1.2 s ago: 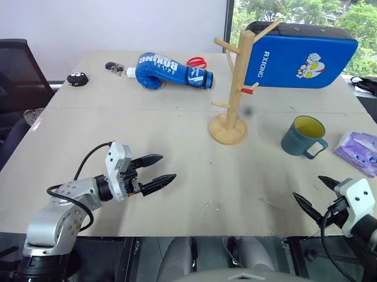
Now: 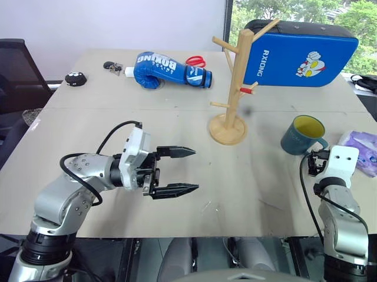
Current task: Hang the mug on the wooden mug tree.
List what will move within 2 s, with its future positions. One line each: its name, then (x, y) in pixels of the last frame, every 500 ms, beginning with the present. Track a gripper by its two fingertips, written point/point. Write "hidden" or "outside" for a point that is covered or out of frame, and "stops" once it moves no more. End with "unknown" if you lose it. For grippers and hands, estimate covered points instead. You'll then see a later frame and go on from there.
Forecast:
teal mug with yellow interior: (304, 136) (295, 139) (261, 120) (245, 110) (245, 111)
left gripper: (196, 152)/(199, 186) (193, 143)/(199, 175) (162, 139)/(171, 164) (148, 142)/(159, 163) (150, 148)/(163, 168)
right gripper: (316, 152)/(329, 150) (312, 145)/(317, 144) (280, 113)/(283, 110) (272, 122)/(282, 112) (286, 162)/(306, 143)

